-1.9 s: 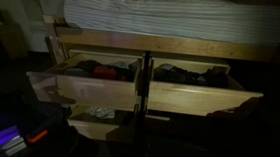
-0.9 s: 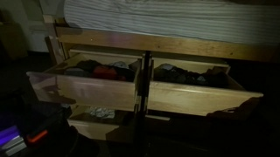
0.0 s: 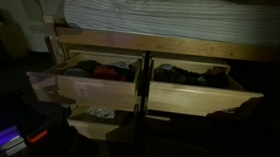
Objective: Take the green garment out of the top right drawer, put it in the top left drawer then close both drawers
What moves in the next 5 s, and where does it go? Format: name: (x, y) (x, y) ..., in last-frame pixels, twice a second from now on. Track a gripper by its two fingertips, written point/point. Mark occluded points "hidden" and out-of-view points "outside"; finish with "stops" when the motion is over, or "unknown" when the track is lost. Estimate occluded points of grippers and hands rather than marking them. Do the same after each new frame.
gripper: outside outside outside outside outside (132, 15)/(109, 18) (144, 40)/(127, 40) (154, 44)/(142, 44) (151, 48)/(138, 48) (160, 56)/(143, 56) (212, 65)/(189, 70)

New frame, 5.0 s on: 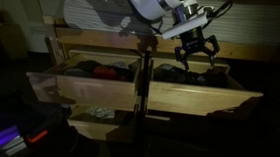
gripper: (212, 65)/(189, 70) (194, 67)/(174, 69) (189, 65)/(170, 67) (181, 73)/(166, 76) (182, 80)/(167, 81) (182, 78)/(167, 80) (179, 82)/(165, 83) (180, 84)/(166, 85) (179, 91)/(171, 92) (179, 88)/(177, 88) (175, 74)/(174, 74)

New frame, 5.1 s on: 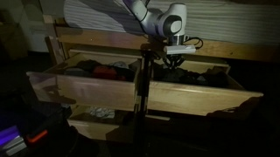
green garment: (172, 77) (169, 68) (163, 53) (146, 36) (119, 32) (110, 47) (114, 61) (116, 69) (117, 75) stops
gripper: (174, 73)/(172, 73) (173, 57)/(171, 57) (175, 27)/(174, 27) (155, 2)/(153, 2) outside (114, 21)/(113, 21) (111, 40)/(110, 41) (109, 42)/(105, 44) (113, 46)/(105, 49) (120, 60)/(106, 61) (116, 71)/(100, 70)

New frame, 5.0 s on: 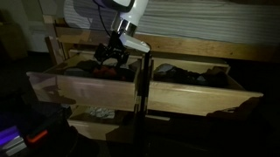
green garment: (117, 75) (117, 75) (117, 75) (117, 75) (118, 73) (120, 70) hidden hidden hidden hidden hidden
wooden drawer: (88, 82) (88, 82) (88, 82) (88, 82) (91, 79) (95, 76) (99, 73) (101, 71) (103, 69) (105, 67) (107, 65)
gripper: (116, 71)/(100, 70) (114, 79)/(98, 77) (111, 84)/(96, 85) (111, 87)/(97, 87) (113, 87)/(99, 89) (112, 79)/(103, 86) (108, 67)/(103, 76) (111, 66)/(109, 76) (119, 68)/(118, 77) (121, 66)/(121, 75) (129, 60)/(128, 68)

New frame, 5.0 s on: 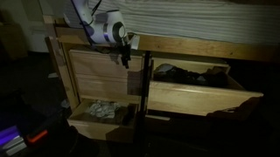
wooden drawer: (199, 89) (199, 89) (199, 89) (199, 89) (199, 89) (199, 89) (199, 89) (199, 89) (198, 88) (197, 86) (192, 80)
gripper: (129, 60)/(128, 68) (147, 50)/(142, 55) (154, 46)/(148, 51) (186, 55)/(174, 64) (185, 101)/(166, 107) (179, 100)/(163, 104) (180, 98)/(165, 103) (176, 87)/(162, 93) (170, 88)/(156, 93) (169, 86)/(156, 91) (160, 75)/(150, 82)

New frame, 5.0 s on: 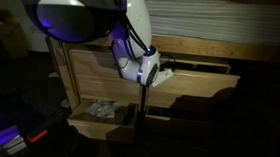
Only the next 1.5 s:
wooden drawer: (192, 80) (189, 77) stops

